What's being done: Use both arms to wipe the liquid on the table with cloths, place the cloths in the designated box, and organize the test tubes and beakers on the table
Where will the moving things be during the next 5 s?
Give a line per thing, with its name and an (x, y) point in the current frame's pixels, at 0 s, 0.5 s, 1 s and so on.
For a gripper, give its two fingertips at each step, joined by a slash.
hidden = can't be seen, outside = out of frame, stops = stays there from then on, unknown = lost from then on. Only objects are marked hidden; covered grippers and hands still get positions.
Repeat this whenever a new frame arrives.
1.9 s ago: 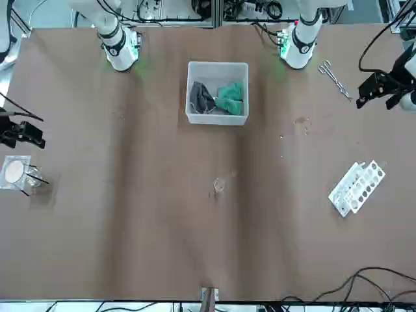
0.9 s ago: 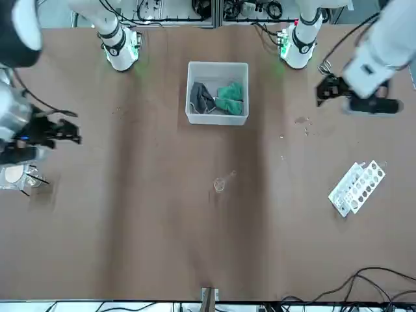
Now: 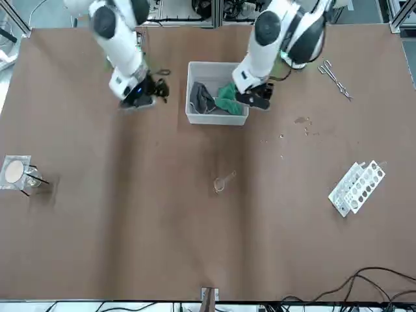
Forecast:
green cloth: (229, 99) (229, 99) (229, 99) (229, 99) (229, 99) (229, 99) (229, 99) (230, 99) (231, 100) (236, 103) (257, 109)
left gripper: (166, 102)/(167, 95) (194, 87)/(197, 81) (206, 95)/(209, 89) (205, 98)/(209, 92) (204, 101)/(209, 96) (190, 107)/(193, 100) (187, 107)/(190, 100) (188, 106)/(191, 99) (188, 106)/(192, 99) (194, 101)/(198, 94) (203, 94)/(210, 89)
right gripper: (239, 96)/(237, 88) (230, 102)/(228, 93) (229, 106)/(226, 96) (230, 106)/(226, 97) (231, 106)/(227, 97) (231, 105)/(227, 98) (230, 103)/(228, 99) (230, 102)/(228, 99) (231, 101)/(229, 98) (235, 99)/(233, 96) (267, 104)/(266, 101)

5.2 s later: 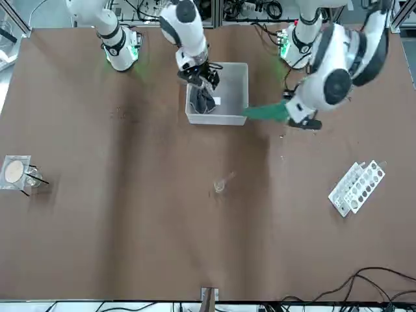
green cloth: (270, 112) (281, 125) (290, 130) (296, 123) (303, 115) (297, 118) (282, 128) (273, 134) (286, 123) (299, 114) (305, 110)
dark gray cloth: (202, 99) (202, 99) (202, 99) (202, 99) (202, 100) (202, 100) (202, 100) (202, 100) (203, 101) (202, 100) (191, 99)
left gripper: (207, 91)/(215, 88) (204, 102)/(214, 98) (203, 109)/(215, 104) (204, 110)/(217, 103) (205, 110)/(220, 103) (205, 110)/(220, 102) (205, 110)/(218, 102) (205, 109)/(217, 102) (207, 108)/(215, 104) (205, 105)/(210, 102) (193, 102)/(197, 100)
right gripper: (287, 109)/(285, 105) (293, 120)/(292, 116) (299, 124)/(299, 120) (305, 118)/(305, 114) (311, 112)/(311, 108) (304, 113)/(304, 110) (288, 120)/(288, 117) (278, 125)/(278, 121) (293, 118)/(293, 114) (309, 114)/(309, 110) (316, 117)/(317, 113)

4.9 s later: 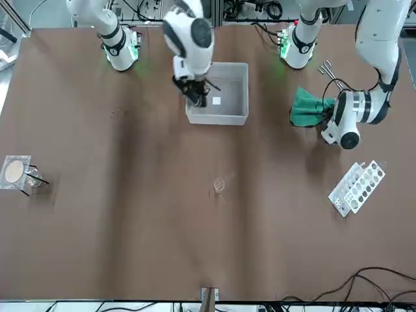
green cloth: (310, 109) (285, 114) (277, 131) (262, 111) (250, 98) (239, 88) (232, 87) (226, 86) (229, 99) stops
dark gray cloth: (197, 95) (166, 117) (147, 131) (136, 135) (130, 125) (127, 111) (121, 112) (116, 114) (109, 120) (134, 117) (139, 113)
left gripper: (198, 98)/(203, 96) (170, 117)/(174, 114) (152, 129)/(156, 127) (140, 133)/(144, 129) (134, 126)/(136, 122) (129, 117)/(131, 113) (124, 117)/(125, 113) (118, 117)/(120, 113) (111, 122)/(112, 118) (135, 120)/(136, 116) (139, 118)/(140, 114)
right gripper: (323, 113)/(324, 109) (289, 131)/(292, 128) (280, 135)/(280, 131) (263, 97)/(262, 93) (248, 82)/(246, 79) (233, 73)/(231, 70) (230, 73)/(228, 70) (228, 73)/(226, 70) (235, 81)/(228, 76) (241, 94)/(235, 86) (240, 127)/(238, 117)

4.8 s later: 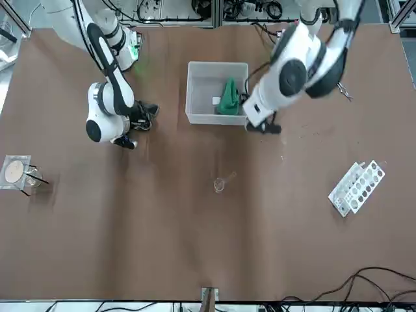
dark gray cloth: (145, 114) (129, 111) (107, 102) (121, 103) (137, 110) (137, 114) (119, 111) (107, 110) (116, 113) (158, 98) (208, 79)
left gripper: (146, 119)/(146, 115) (130, 116)/(131, 112) (108, 107)/(107, 103) (122, 108)/(121, 104) (138, 114)/(138, 110) (138, 118)/(138, 114) (121, 116)/(120, 112) (109, 115)/(108, 111) (120, 119)/(119, 115) (161, 104)/(160, 100) (214, 79)/(215, 75)
right gripper: (244, 107)/(240, 97) (234, 156)/(233, 147) (231, 171)/(231, 161) (227, 177)/(227, 167) (227, 179)/(226, 169) (226, 178)/(225, 168) (226, 175)/(225, 165) (226, 173)/(225, 165) (227, 173)/(225, 167) (228, 175)/(226, 170) (228, 175)/(226, 172)

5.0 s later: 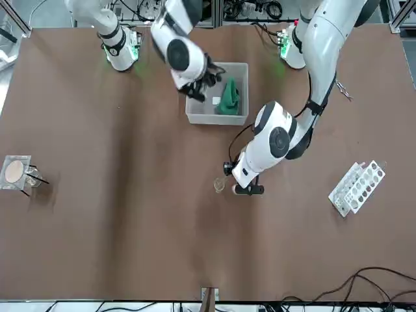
dark gray cloth: (208, 79) (209, 88) (209, 92) stops
glass test tube: (225, 181) (225, 181) (225, 179) (239, 172) (277, 168) (323, 164) (361, 156) (373, 158) (378, 161) (378, 165) (375, 168)
left gripper: (214, 79)/(215, 75) (213, 90)/(222, 81) (210, 102)/(220, 86) (208, 117)/(206, 96) (198, 144)/(197, 120) (194, 172)/(198, 145) (203, 189)/(204, 162) (203, 199)/(204, 173) (206, 199)/(207, 175) (212, 197)/(213, 173) (218, 194)/(219, 170)
right gripper: (228, 175)/(226, 172) (228, 176)/(226, 173) (229, 173)/(227, 171) (244, 165)/(241, 162) (282, 162)/(279, 159) (329, 159)/(326, 156) (369, 149)/(366, 146) (383, 152)/(381, 149) (388, 155)/(385, 152) (388, 159)/(386, 156) (386, 163)/(384, 160)

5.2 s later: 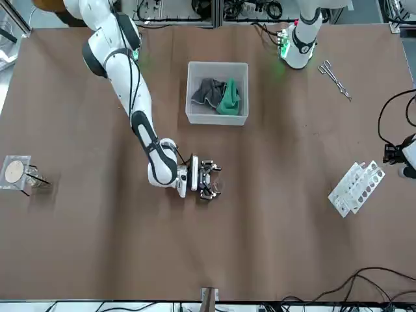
small glass beaker: (218, 186) (220, 184) (220, 183) (220, 182) (219, 188) (211, 194) (180, 208) (135, 210) (89, 201) (50, 187) (15, 175)
left gripper: (220, 193)/(221, 169) (224, 192)/(224, 168) (225, 190)/(225, 171) (225, 190)/(226, 175) (224, 195)/(225, 180) (216, 202)/(218, 187) (186, 217)/(189, 202) (142, 221)/(145, 204) (96, 211)/(100, 194) (55, 198)/(60, 181) (19, 187)/(25, 170)
right gripper: (385, 164)/(383, 161) (383, 163)/(380, 160) (380, 163)/(378, 157) (371, 150)/(369, 144) (366, 121)/(364, 114) (367, 128)/(365, 121) stops

